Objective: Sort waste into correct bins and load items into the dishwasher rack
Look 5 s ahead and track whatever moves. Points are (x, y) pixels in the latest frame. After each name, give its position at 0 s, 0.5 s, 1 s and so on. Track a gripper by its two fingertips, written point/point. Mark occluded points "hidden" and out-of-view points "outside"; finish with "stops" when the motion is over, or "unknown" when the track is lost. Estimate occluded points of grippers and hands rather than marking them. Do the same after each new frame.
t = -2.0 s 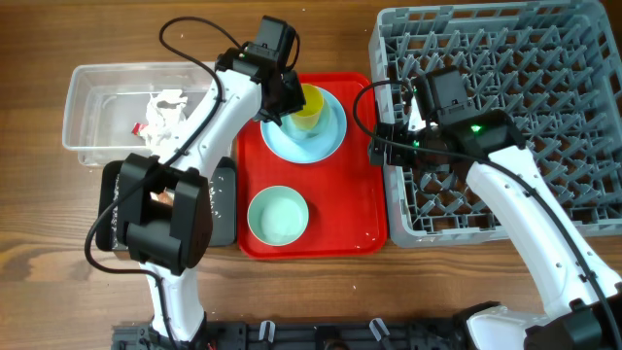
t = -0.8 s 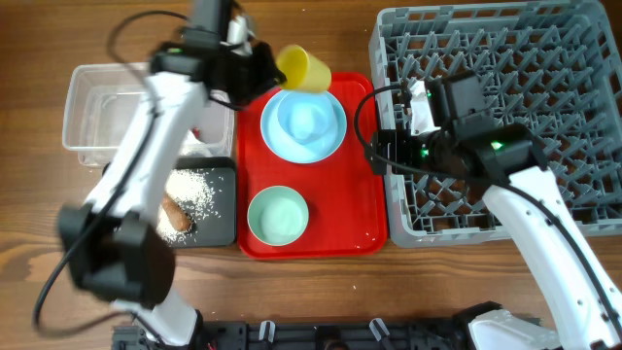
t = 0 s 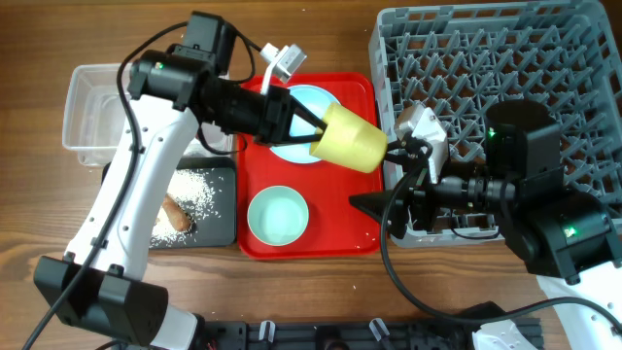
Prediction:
yellow cup: (349, 138) (348, 137) (348, 136) (347, 134) (348, 133) (346, 131) (346, 124) (378, 118) (420, 138) (431, 158) (431, 170)
robot's left gripper: (331, 134)/(331, 134) (344, 142)/(344, 142) (332, 129)/(332, 129) (330, 128)/(330, 128) (337, 134)/(337, 134) (334, 139)/(335, 138) (328, 139)/(332, 138) (280, 111)/(290, 108) (268, 113)/(293, 106) stops
robot's right gripper: (351, 199)/(376, 153) (350, 180)/(372, 135) (350, 177)/(372, 133) (354, 166)/(369, 135) (349, 162)/(367, 124) (347, 153)/(363, 120) (349, 145)/(366, 113) (369, 133)/(395, 110) (420, 147)/(454, 142) (427, 176)/(462, 174) (421, 169)/(454, 168)

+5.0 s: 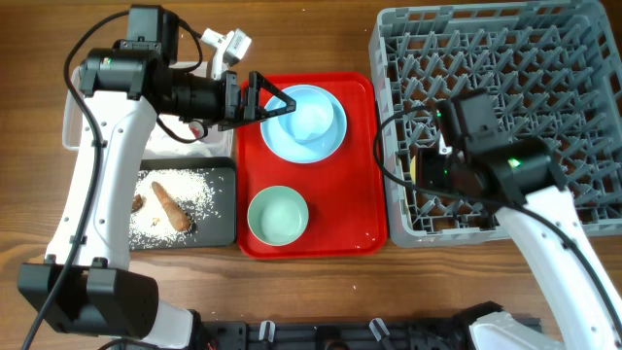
yellow cup: (431, 170) (431, 176) (431, 177) (431, 179) (421, 183) stops
robot's left gripper: (267, 113)/(293, 106) (267, 113)/(293, 106) (267, 113)/(293, 106) (267, 113)/(293, 106) (267, 113)/(293, 106) (267, 113)/(293, 106) (257, 112)/(284, 96) (139, 132)/(160, 92) (124, 137)/(144, 94) stops
robot's right gripper: (421, 169)/(454, 168) (415, 167)/(447, 165) (414, 168)/(446, 166) (414, 170)/(449, 168) (413, 171)/(451, 169) (373, 172)/(413, 166) (351, 180)/(379, 175) (284, 215)/(300, 200) (246, 249)/(258, 232) (252, 245)/(260, 234) (257, 242)/(259, 239)

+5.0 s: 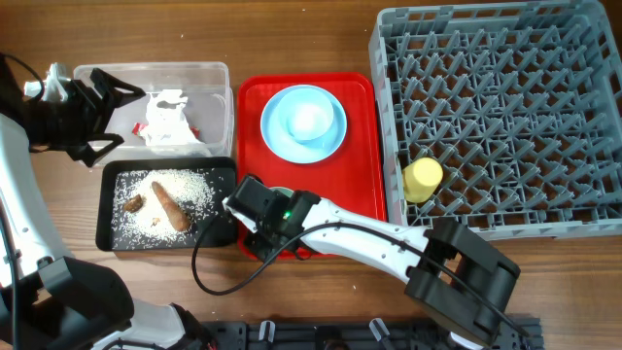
yellow cup: (423, 181) (423, 181) (423, 181) (423, 181) (423, 181) (422, 180) (416, 173) (413, 170) (414, 171) (415, 173) (417, 176)
pale green bowl: (278, 216) (286, 201) (319, 144) (393, 98) (405, 100) (420, 109) (421, 120) (421, 124) stops
robot's right gripper: (257, 242)/(259, 239) (259, 229)/(259, 228) (315, 146)/(315, 146) (397, 92)/(397, 92) (419, 94)/(419, 94) (423, 113)/(423, 113) (440, 136)/(447, 142) (461, 121)/(474, 127) (393, 130)/(411, 125) (393, 133)/(412, 129) (408, 148)/(428, 146)

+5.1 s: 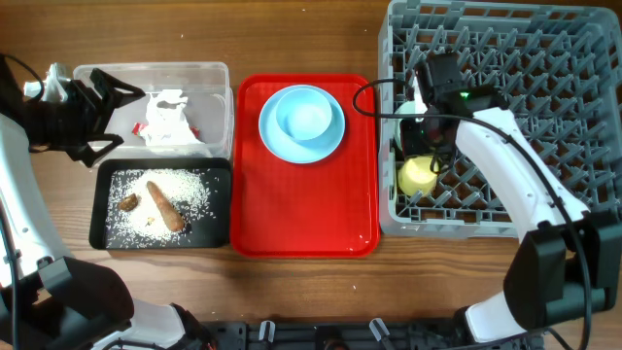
yellow cup: (417, 176) (416, 176) (424, 182) (436, 192) (436, 192) (434, 190) (432, 188) stops
pale green bowl: (421, 127) (420, 127) (423, 134) (430, 145) (430, 145) (429, 143) (427, 140) stops
robot's right gripper: (408, 145)/(427, 143) (391, 129)/(410, 128) (393, 137)/(410, 135) (404, 142)/(424, 140) (389, 148)/(405, 145) (389, 149)/(404, 147) (394, 143)/(400, 142) (393, 138)/(399, 138) (394, 131)/(399, 131) (396, 127)/(399, 127) (391, 120)/(407, 120)

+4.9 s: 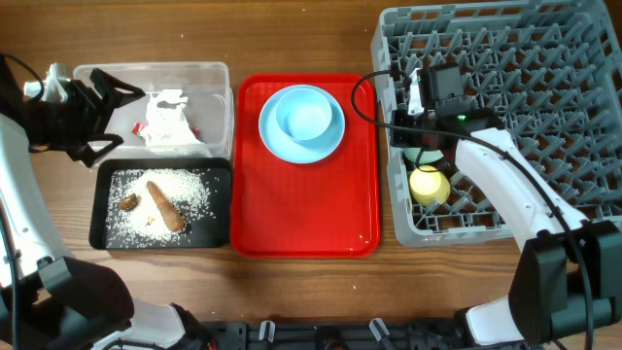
light blue bowl: (303, 115) (303, 115) (303, 115) (303, 115) (303, 115) (303, 115) (304, 114) (304, 104) (387, 65) (421, 65) (412, 67)
robot's right gripper: (392, 127)/(405, 127) (340, 87)/(382, 67) (286, 126)/(304, 108) (280, 139)/(294, 121) (289, 142)/(298, 129) (295, 142)/(302, 133) (299, 138)/(299, 137) (287, 130)/(288, 130) (401, 50)/(401, 50) (433, 58)/(433, 58) (425, 57)/(425, 57)

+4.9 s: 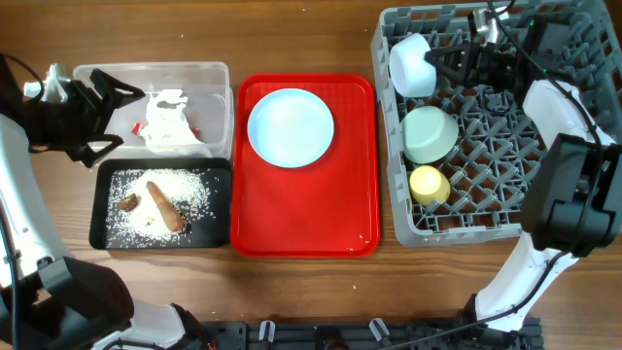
light blue bowl: (412, 66) (412, 68) (417, 70) (424, 72) stops
light blue plate: (291, 127) (291, 127) (291, 127) (291, 127) (291, 127) (291, 127) (291, 127) (294, 132) (299, 140) (305, 148) (307, 151)
robot's right gripper: (425, 57)/(425, 57) (424, 59)/(424, 59) (426, 58)/(425, 60) (475, 52)/(472, 58) (425, 56)/(443, 54) (256, 159)/(291, 128) (289, 153)/(289, 153) (329, 154)/(329, 154) (325, 143)/(331, 141) (262, 174)/(278, 164) (260, 178)/(271, 169)

